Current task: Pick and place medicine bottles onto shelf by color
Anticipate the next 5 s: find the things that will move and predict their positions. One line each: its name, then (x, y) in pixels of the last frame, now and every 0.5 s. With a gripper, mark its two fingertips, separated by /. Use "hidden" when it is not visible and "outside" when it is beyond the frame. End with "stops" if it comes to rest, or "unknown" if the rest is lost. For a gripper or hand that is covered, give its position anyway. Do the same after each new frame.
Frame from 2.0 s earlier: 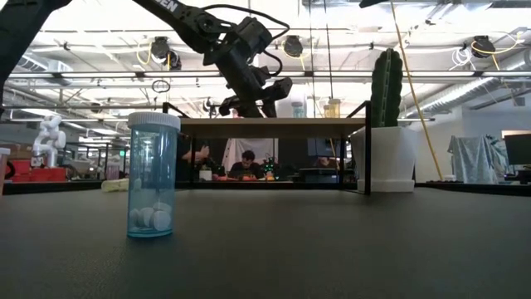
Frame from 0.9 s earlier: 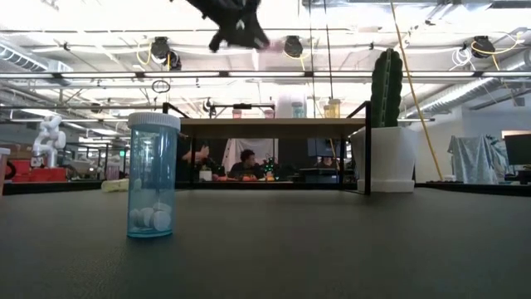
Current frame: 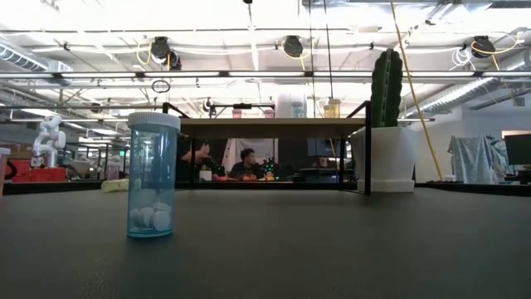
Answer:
pink pill bottle: hidden hidden hidden hidden (272, 11) (262, 72) (264, 100) (268, 110) stops
left gripper: outside outside outside outside (251, 12)/(246, 0) (218, 30)/(225, 14) (208, 46)/(218, 31) (207, 55)/(217, 42) (207, 55)/(217, 42) (207, 56)/(217, 42) (205, 49)/(217, 36)
right gripper: outside outside outside outside (269, 1)/(271, 5) (256, 59)/(259, 63) (257, 87)/(261, 90) (260, 98)/(264, 100) (260, 99)/(265, 102) (260, 99)/(265, 103) (268, 59)/(273, 65)

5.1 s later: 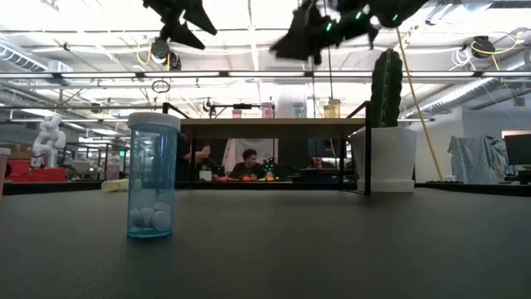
red pill bottle: (0, 174) (0, 174) (0, 174) (0, 174) (0, 174) (0, 174) (0, 175) (1, 176) (20, 176) (63, 160) (179, 52)
left gripper: (205, 47)/(217, 34) (178, 52)/(197, 34) (116, 84)/(152, 70) outside outside outside outside (2, 184)/(13, 179) (24, 190)/(32, 183) (67, 160)/(75, 154) (178, 45)/(186, 38)

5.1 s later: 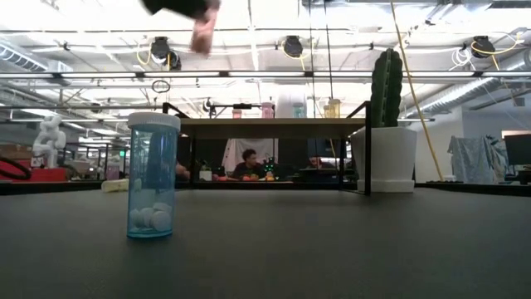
red pill bottle: (205, 27) (256, 6) (262, 19) (263, 18) (263, 18) (263, 18) (261, 20) (253, 10) (228, 51) (228, 102) (237, 111)
left gripper: (202, 20)/(211, 12) outside (266, 13)/(267, 9) (266, 13)/(267, 9) (265, 12)/(267, 8) (264, 13)/(266, 8) (262, 15)/(264, 10) (224, 36)/(230, 28) (176, 35)/(186, 29) (160, 53)/(171, 49) (159, 62)/(171, 60)
right gripper: outside outside (261, 2)/(262, 12) (261, 1)/(263, 10) (262, 1)/(263, 7) (262, 2)/(263, 6) (261, 3)/(262, 8) (254, 0)/(256, 2) (226, 37)/(229, 40) (224, 90)/(228, 93) (231, 102)/(235, 105)

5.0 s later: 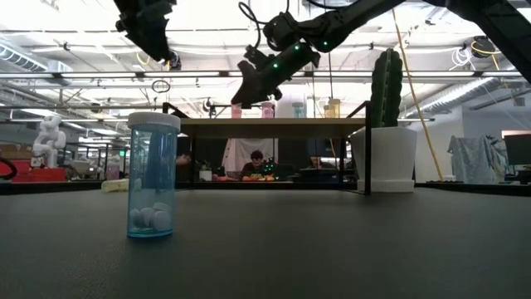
left gripper: (158, 61)/(171, 60) (163, 62)/(176, 61) (161, 64)/(175, 62) (145, 87)/(162, 85) (153, 101)/(170, 93) (167, 97)/(185, 84) (164, 99)/(181, 86) stops
right gripper: (231, 102)/(235, 105) (231, 104)/(239, 108) (232, 80)/(242, 86) (259, 32)/(267, 41) (302, 44)/(308, 51) (320, 83)/(326, 86) (321, 99)/(330, 99) (322, 101)/(330, 104) (321, 108)/(333, 105) (322, 109)/(330, 108) (321, 108)/(329, 108)

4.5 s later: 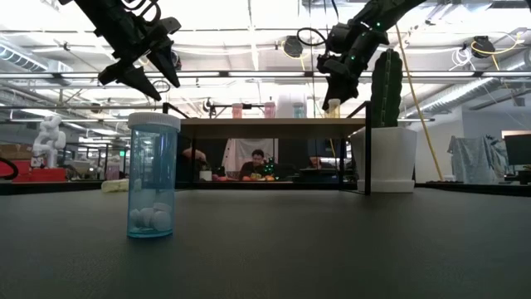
left gripper: (161, 100)/(179, 87) (161, 100)/(179, 87) (161, 100)/(179, 87) (161, 100)/(179, 87) (161, 100)/(179, 87) (161, 100)/(179, 87) (161, 101)/(179, 87) (155, 103)/(174, 91) (150, 106)/(169, 94) stops
right gripper: (322, 109)/(330, 108) (321, 108)/(329, 108) (321, 108)/(328, 109) (320, 108)/(328, 110) (319, 111)/(328, 112) (322, 105)/(336, 105) (331, 79)/(337, 86) (328, 97)/(334, 99) (328, 103)/(333, 107) (329, 108)/(338, 111) (329, 113)/(337, 115)

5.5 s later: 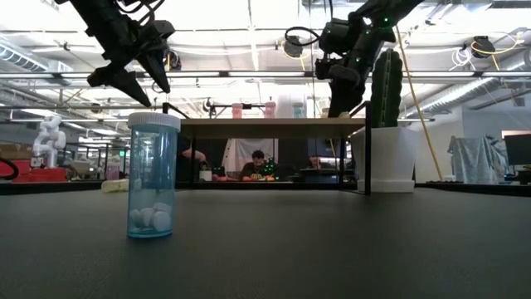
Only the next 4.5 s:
yellow pill bottle: (343, 116) (336, 108) hidden hidden hidden hidden hidden hidden (271, 12) (271, 20)
left gripper: (150, 106)/(169, 93) (145, 82)/(162, 62) outside outside outside outside outside outside (280, 18)/(275, 27) (279, 26)/(275, 35)
right gripper: (328, 117)/(337, 118) (321, 109)/(329, 110) outside outside outside outside outside outside (267, 2)/(270, 8) (265, 10)/(269, 16)

